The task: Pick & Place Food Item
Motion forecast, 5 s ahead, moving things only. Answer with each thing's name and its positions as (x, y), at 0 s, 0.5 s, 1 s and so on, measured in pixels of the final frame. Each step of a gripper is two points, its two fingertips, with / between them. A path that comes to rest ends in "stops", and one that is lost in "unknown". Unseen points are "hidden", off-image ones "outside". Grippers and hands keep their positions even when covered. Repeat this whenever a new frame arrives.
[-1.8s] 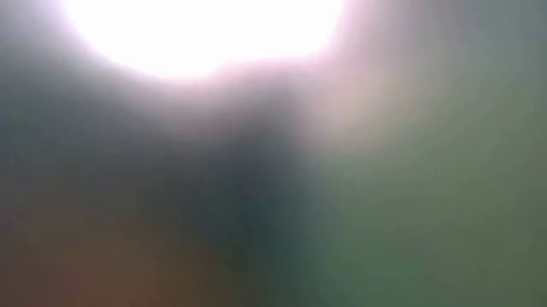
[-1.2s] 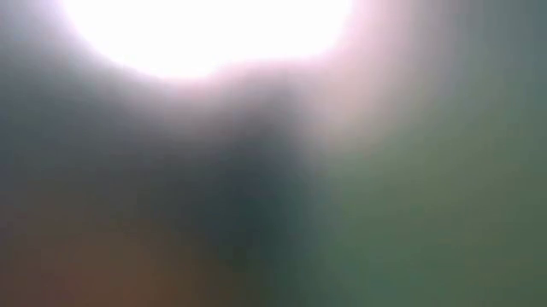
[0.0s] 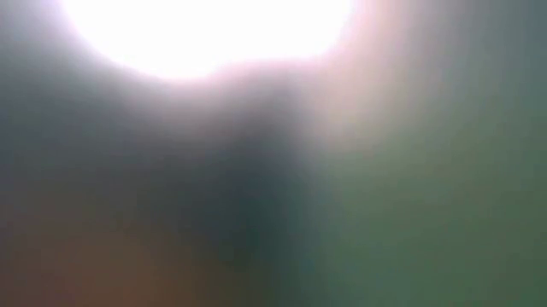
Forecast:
robot's right gripper: (430, 222)/(458, 236) (420, 183)/(445, 198) (355, 88)/(366, 98) (321, 93)/(324, 95) (309, 121)/(310, 122) (309, 123)/(311, 124) (310, 129)/(316, 133) (302, 154)/(315, 160) (297, 174)/(311, 177) (300, 185)/(315, 188) (299, 210)/(314, 211)

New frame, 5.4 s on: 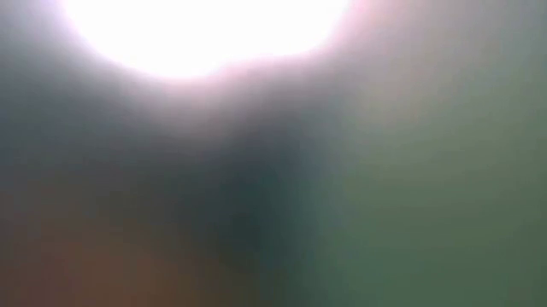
robot's right gripper: (302, 209)/(317, 210) (310, 210)/(312, 210) (309, 210)/(312, 210) (306, 197)/(309, 197) (292, 138)/(295, 139) (311, 66)/(312, 70) (389, 49)/(391, 55) (454, 145)/(458, 148) (488, 220)/(493, 221) (481, 257)/(491, 259) (472, 253)/(497, 259)

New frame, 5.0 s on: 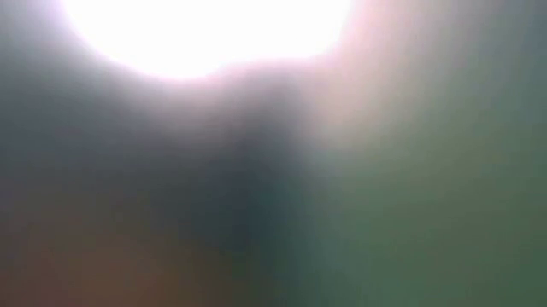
robot's right gripper: (472, 253)/(497, 259) (445, 201)/(463, 211) (358, 106)/(368, 117) (323, 108)/(332, 112) (322, 124)/(331, 125) (333, 131)/(343, 133) (364, 154)/(378, 155) (372, 200)/(386, 201) (375, 211)/(390, 213) (378, 222)/(393, 223) (386, 222)/(387, 222)

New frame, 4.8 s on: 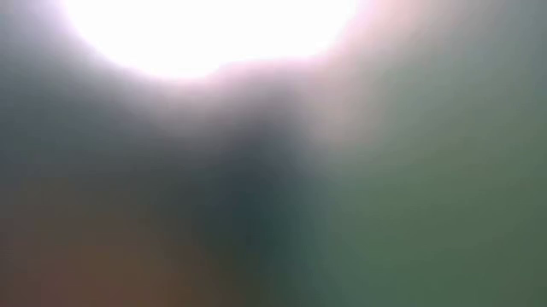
robot's right gripper: (384, 222)/(391, 222) (386, 222)/(388, 222) (378, 215)/(380, 215) (353, 176)/(354, 176) (315, 99)/(316, 100) (332, 65)/(334, 67) (405, 87)/(407, 90) (447, 174)/(450, 176) (471, 222)/(475, 224) (475, 237)/(480, 239) (457, 228)/(487, 241)

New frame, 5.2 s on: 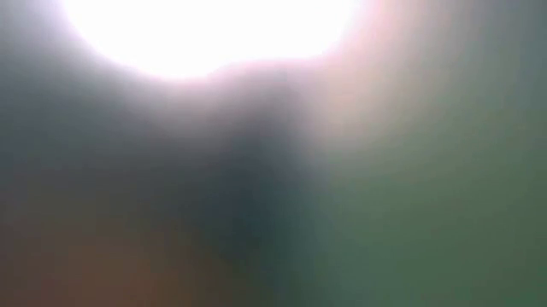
robot's right gripper: (456, 228)/(487, 241) (418, 154)/(439, 169) (339, 86)/(347, 93) (308, 114)/(315, 113) (302, 128)/(308, 129) (338, 149)/(345, 149) (392, 162)/(402, 159) (439, 191)/(451, 187) (444, 210)/(458, 210) (448, 225)/(460, 224) (449, 224)/(452, 224)

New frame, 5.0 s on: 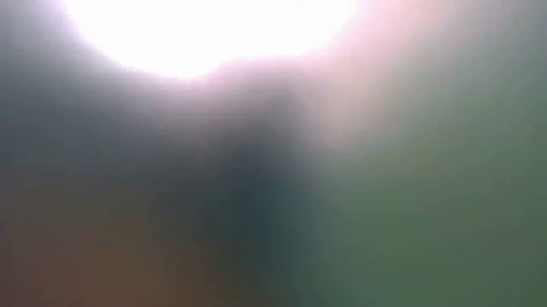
robot's right gripper: (449, 224)/(452, 224) (449, 222)/(451, 222) (407, 188)/(408, 188) (369, 127)/(370, 128) (375, 98)/(376, 99) (415, 150)/(417, 152) (472, 219)/(475, 220) (477, 236)/(479, 237) (460, 238)/(485, 248) (452, 232)/(486, 245) (402, 135)/(422, 152)

